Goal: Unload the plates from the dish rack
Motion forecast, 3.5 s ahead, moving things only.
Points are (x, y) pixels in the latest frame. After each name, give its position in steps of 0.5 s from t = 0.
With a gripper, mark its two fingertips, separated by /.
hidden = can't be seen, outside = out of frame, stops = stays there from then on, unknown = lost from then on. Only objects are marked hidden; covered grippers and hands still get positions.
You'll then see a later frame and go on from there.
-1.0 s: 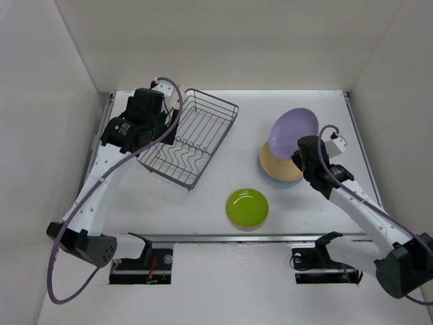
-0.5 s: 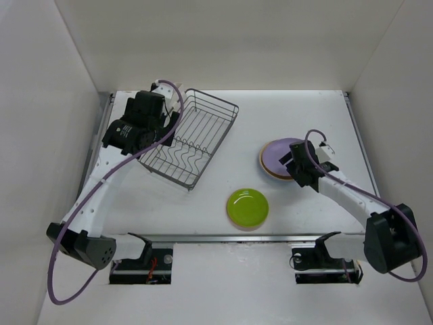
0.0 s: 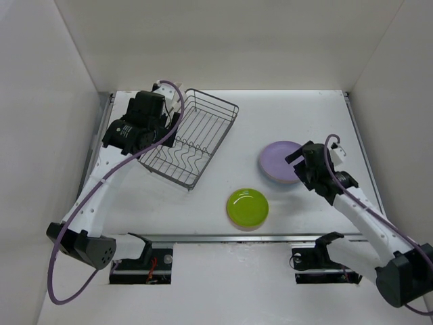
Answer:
robot's left gripper: (138, 126)/(167, 135) (138, 125)/(167, 134) (138, 125)/(167, 135) (138, 126)/(167, 135) (137, 126)/(166, 135) (119, 132)/(149, 138) stops
robot's right gripper: (288, 157)/(302, 175) (282, 158)/(298, 174) (281, 159)/(297, 174) (278, 153)/(297, 164) (280, 153)/(300, 163) (324, 137)/(345, 154) (355, 157)/(374, 176) (359, 162)/(377, 181)

